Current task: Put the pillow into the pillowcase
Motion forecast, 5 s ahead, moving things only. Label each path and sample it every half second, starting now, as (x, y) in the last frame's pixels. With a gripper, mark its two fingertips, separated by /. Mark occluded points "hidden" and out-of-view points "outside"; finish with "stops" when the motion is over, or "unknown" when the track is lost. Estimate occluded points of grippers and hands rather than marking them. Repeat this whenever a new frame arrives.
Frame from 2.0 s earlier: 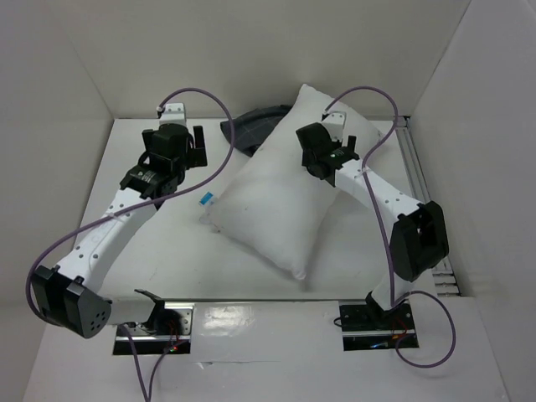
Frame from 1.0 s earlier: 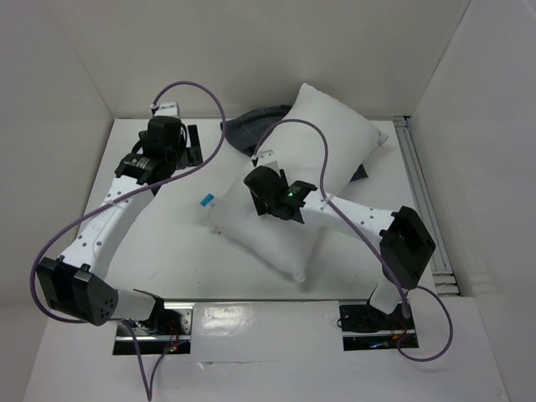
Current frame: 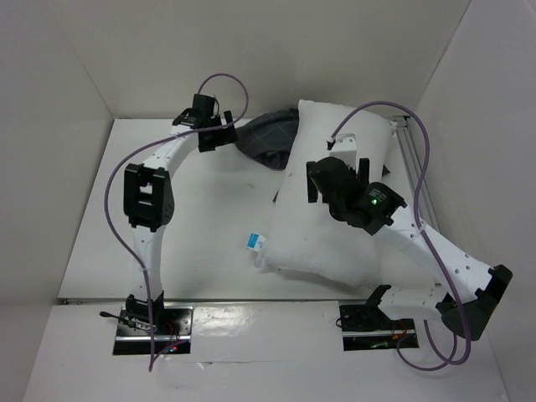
white pillow: (328, 194) (328, 194) (329, 194) (292, 178) (290, 193) (292, 193) (329, 196) (352, 211) stops
dark checked pillowcase: (296, 149) (296, 149) (295, 149) (193, 162) (192, 178) (194, 178) (200, 176) (200, 174) (195, 168) (194, 167) (222, 171)
robot's left gripper: (215, 149)/(237, 143) (241, 149)/(250, 145) (244, 145)/(244, 145) (142, 88)/(142, 88) (146, 120)/(146, 120) (144, 119)/(144, 119) (140, 115)/(140, 115) (134, 112)/(134, 112) (131, 106)/(131, 106) (130, 107)/(130, 107) (119, 96)/(119, 96)
robot's right gripper: (319, 185)/(353, 183) (292, 192)/(323, 186) (306, 208)/(319, 210) (329, 180)/(329, 180) (291, 182)/(324, 174) (279, 175)/(279, 175) (337, 155)/(337, 155) (283, 175)/(312, 168) (242, 232)/(264, 216) (248, 210)/(248, 210) (300, 113)/(300, 113)

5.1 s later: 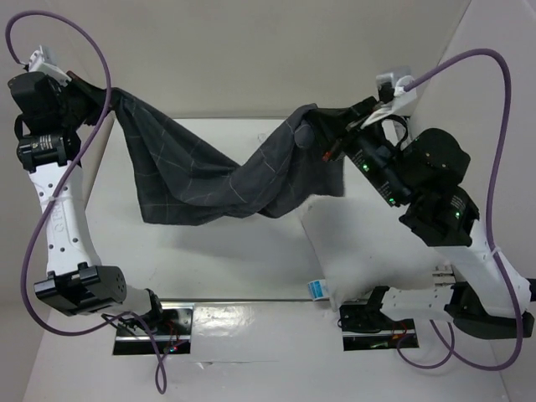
dark checked pillowcase: (228, 172) (213, 171) (199, 170) (191, 170) (193, 169) (196, 173) (207, 180) (226, 188) (245, 196) (244, 183) (230, 156)
robot's left gripper: (117, 95)/(117, 95) (104, 94)/(104, 94) (113, 138)/(113, 138) (119, 164)/(119, 164) (110, 158)/(110, 158) (112, 157)/(112, 157) (132, 162)/(152, 150) (169, 164)/(184, 155) (196, 180)/(210, 172) (202, 172)/(202, 172) (169, 101)/(169, 101)
robot's right gripper: (301, 109)/(301, 109) (237, 93)/(237, 93) (242, 82)/(263, 79) (205, 175)/(226, 164) (168, 246)/(186, 228) (190, 217)/(190, 217) (280, 182)/(280, 182) (295, 164)/(326, 162) (234, 228)/(259, 212) (242, 256)/(242, 256) (265, 138)/(265, 138)

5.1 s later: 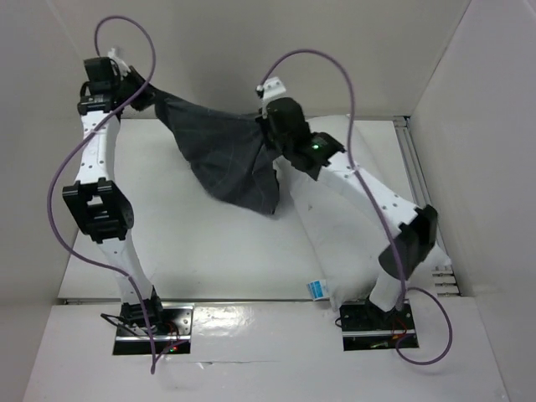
white pillow: (352, 211) (352, 211) (352, 211) (353, 211) (354, 211) (355, 210) (343, 206) (347, 203) (342, 203) (349, 203) (358, 194)
dark checked pillowcase: (228, 152) (202, 158) (197, 200) (198, 199) (197, 195) (197, 192) (190, 188) (186, 187) (186, 187) (187, 185) (188, 183)
robot's left gripper: (165, 96)/(165, 96) (139, 127)/(139, 127) (132, 150)/(145, 141) (202, 204)/(213, 199) (196, 190)/(203, 185) (182, 168)/(198, 160) (240, 187)/(255, 181) (286, 200)/(299, 195) (304, 168)/(317, 164) (253, 139)/(268, 135) (232, 198)/(246, 194)
robot's right gripper: (268, 131)/(268, 131) (234, 224)/(234, 224) (245, 225)/(260, 213) (311, 194)/(340, 197) (349, 200)/(380, 211) (360, 197)/(386, 211) (311, 182)/(339, 185) (382, 205)/(393, 213) (333, 232)/(334, 232) (320, 173)/(347, 177) (310, 188)/(311, 188)

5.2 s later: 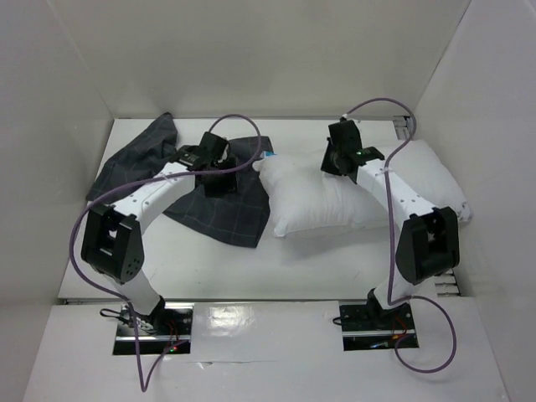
white pillow: (362, 189) (364, 189) (365, 189) (365, 189) (367, 189) (367, 189) (367, 189) (367, 189) (367, 189) (366, 191) (361, 204)
robot's left gripper: (224, 197)/(239, 194) (227, 214)/(243, 214) (200, 209)/(200, 209) (199, 204)/(218, 203) (238, 213)/(250, 214) (242, 212)/(247, 212) (240, 210)/(240, 210) (233, 190)/(252, 191) (235, 197)/(235, 197) (224, 171)/(224, 171) (218, 161)/(218, 161)
robot's right gripper: (328, 167)/(328, 167) (335, 163)/(335, 163) (339, 164)/(339, 164) (343, 166)/(343, 166) (345, 166)/(345, 166) (344, 166)/(344, 166) (344, 166)/(344, 166) (344, 166)/(344, 166) (344, 166)/(344, 166) (342, 168)/(342, 168) (342, 182)/(342, 182)

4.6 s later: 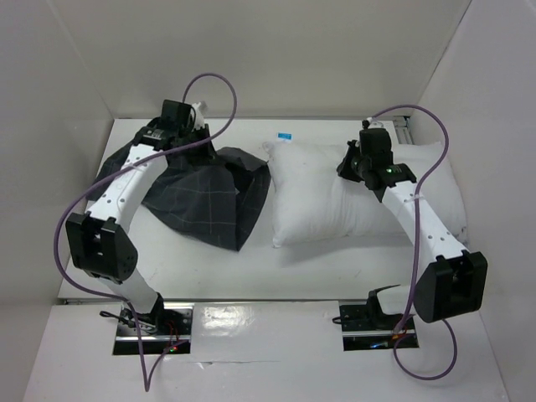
white pillow: (365, 192) (359, 207) (349, 213) (340, 213) (332, 202) (327, 188) (333, 183) (335, 178) stops
dark checked pillowcase: (187, 183) (185, 183) (185, 183) (183, 184) (180, 182) (179, 175) stops
robot's left gripper: (221, 163)/(221, 163) (217, 161)/(217, 161) (218, 162)/(218, 162) (217, 175)/(217, 175) (219, 170)/(219, 170) (209, 174)/(209, 174) (204, 181)/(204, 181) (204, 186)/(204, 186) (221, 188)/(221, 188) (221, 184)/(221, 184) (218, 182)/(218, 182)
robot's right gripper: (340, 169)/(340, 169) (338, 188)/(338, 188) (311, 204)/(311, 204) (304, 190)/(304, 190) (287, 175)/(287, 175) (298, 150)/(298, 150) (308, 145)/(308, 145) (310, 141)/(310, 141) (276, 150)/(301, 153) (244, 229)/(267, 209) (256, 208)/(256, 208)

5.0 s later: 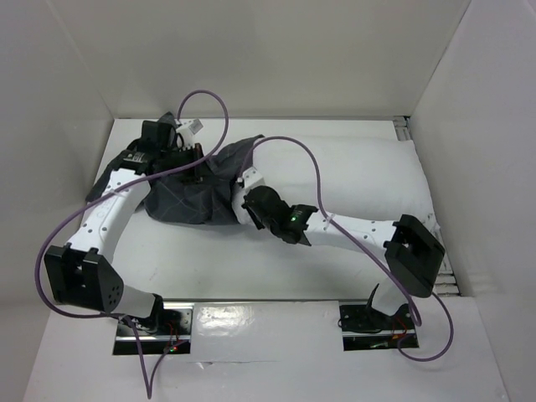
white pillow: (337, 182) (335, 169) (327, 171) (329, 177) (330, 180) (330, 180) (328, 180) (322, 186) (319, 184) stops
dark checked pillowcase: (177, 175) (177, 174) (175, 174) (177, 181) (177, 185) (177, 186) (175, 187) (173, 185) (174, 181) stops
robot's left gripper: (218, 182)/(218, 182) (214, 185)/(214, 185) (213, 188)/(213, 188) (222, 178)/(222, 178) (224, 162)/(235, 158) (222, 152)/(239, 149) (234, 140)/(234, 140) (247, 128)/(247, 128) (229, 131)/(246, 128) (209, 218)/(221, 214) (221, 227)/(232, 222)
robot's right gripper: (256, 210)/(256, 210) (253, 171)/(253, 171) (244, 176)/(244, 176) (243, 210)/(243, 210) (248, 218)/(248, 218) (247, 219)/(247, 219) (247, 223)/(247, 223) (239, 240)/(239, 240) (239, 213)/(239, 213) stops

